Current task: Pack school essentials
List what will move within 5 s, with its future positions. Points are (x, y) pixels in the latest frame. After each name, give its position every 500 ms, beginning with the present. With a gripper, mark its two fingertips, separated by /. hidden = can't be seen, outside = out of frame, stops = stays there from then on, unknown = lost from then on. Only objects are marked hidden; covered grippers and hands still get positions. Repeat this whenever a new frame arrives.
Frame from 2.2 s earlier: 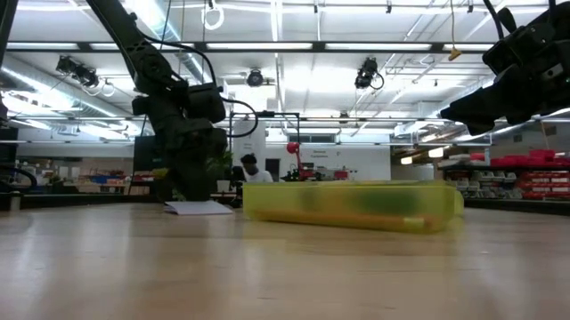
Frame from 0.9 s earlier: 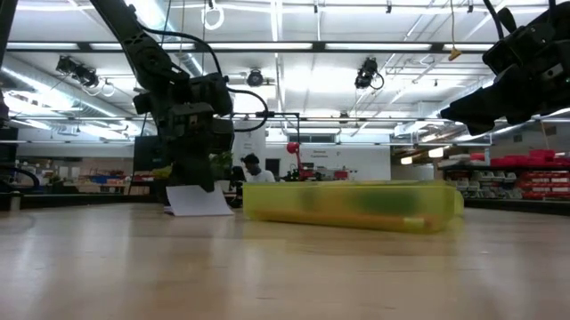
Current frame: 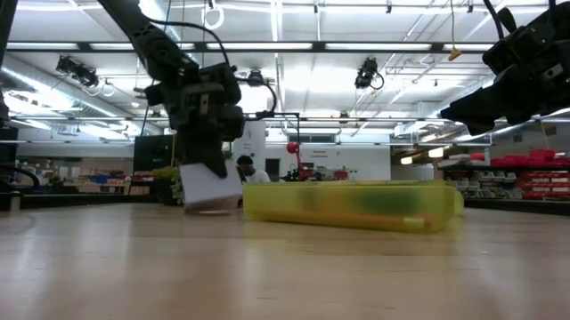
small white notepad: (211, 188) (261, 148) (308, 146) (305, 166) (304, 180) (301, 184) (299, 188) stops
robot's left gripper: (223, 179)/(224, 178) (270, 129)/(270, 128) (316, 123)/(316, 123) (327, 140)/(327, 138) (321, 165)/(321, 163) (302, 163)/(299, 169) (302, 149)/(296, 150) (275, 98)/(272, 96) (229, 77)/(225, 74) (185, 78)/(181, 75) (156, 72)/(152, 69)

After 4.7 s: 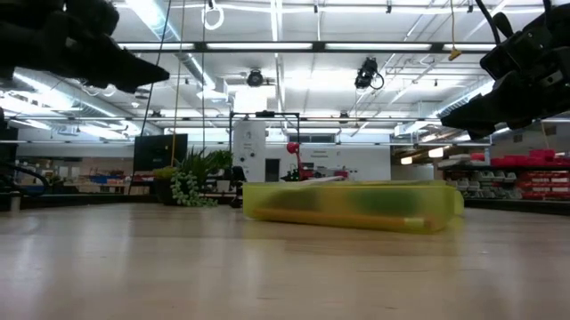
robot's left gripper: (171, 75)/(166, 72) (145, 70)/(141, 68) (142, 77)/(141, 76) (144, 76)/(144, 75) stops

